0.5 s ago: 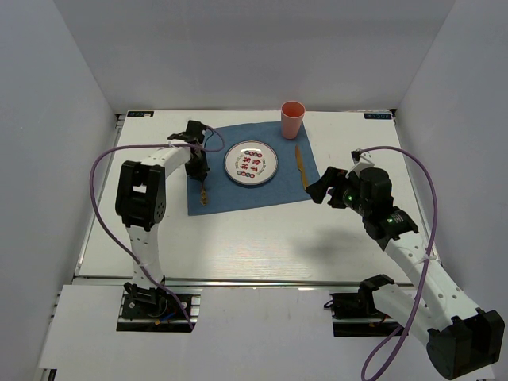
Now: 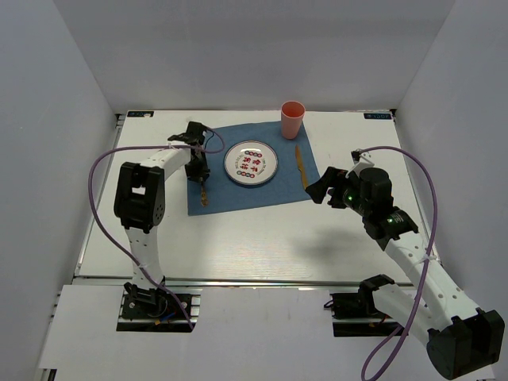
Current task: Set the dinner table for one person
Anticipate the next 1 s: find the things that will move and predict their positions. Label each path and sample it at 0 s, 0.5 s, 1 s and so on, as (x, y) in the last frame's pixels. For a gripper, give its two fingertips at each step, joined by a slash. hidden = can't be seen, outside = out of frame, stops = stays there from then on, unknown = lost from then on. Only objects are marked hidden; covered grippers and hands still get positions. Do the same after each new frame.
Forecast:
robot's left gripper: (198, 181)/(204, 179) (170, 168)/(195, 161) (124, 203)/(152, 190)
robot's right gripper: (307, 188)/(328, 190) (321, 178)/(346, 181) (349, 170)/(379, 173)

